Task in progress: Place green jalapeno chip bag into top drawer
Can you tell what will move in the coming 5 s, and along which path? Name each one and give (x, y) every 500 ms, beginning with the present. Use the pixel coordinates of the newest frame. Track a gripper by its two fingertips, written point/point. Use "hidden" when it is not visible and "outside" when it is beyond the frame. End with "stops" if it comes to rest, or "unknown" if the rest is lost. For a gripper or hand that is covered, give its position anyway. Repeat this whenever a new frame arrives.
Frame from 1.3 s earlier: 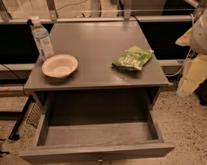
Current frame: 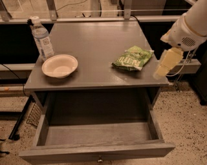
green jalapeno chip bag: (133, 59) (133, 59) (133, 59) (132, 59) (131, 58) (130, 57) (127, 53) (126, 60) (126, 63) (120, 82) (115, 102)
robot gripper with yellow fingers: (156, 78)/(161, 39) (145, 75)/(152, 41) (137, 75)/(146, 44) (135, 72)/(142, 50) (135, 68)/(137, 58) (135, 62)/(136, 58) (134, 55)/(135, 52) (135, 61)/(135, 56) (136, 63)/(135, 58) (130, 83)/(129, 78) (124, 103)/(123, 97)

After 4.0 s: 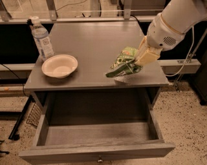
green jalapeno chip bag: (126, 63) (120, 82) (115, 102) (111, 116) (110, 113) (108, 110) (108, 111) (108, 111) (108, 111) (118, 121) (122, 125)
robot gripper with yellow fingers: (136, 63)/(135, 58) (130, 83)/(129, 78) (124, 103)/(123, 97) (120, 117)/(118, 111) (118, 115)/(116, 110) (116, 112)/(115, 107) (116, 113)/(115, 108) (116, 113)/(115, 108) (116, 113)/(115, 108) (120, 125)/(114, 97) (125, 133)/(114, 90)

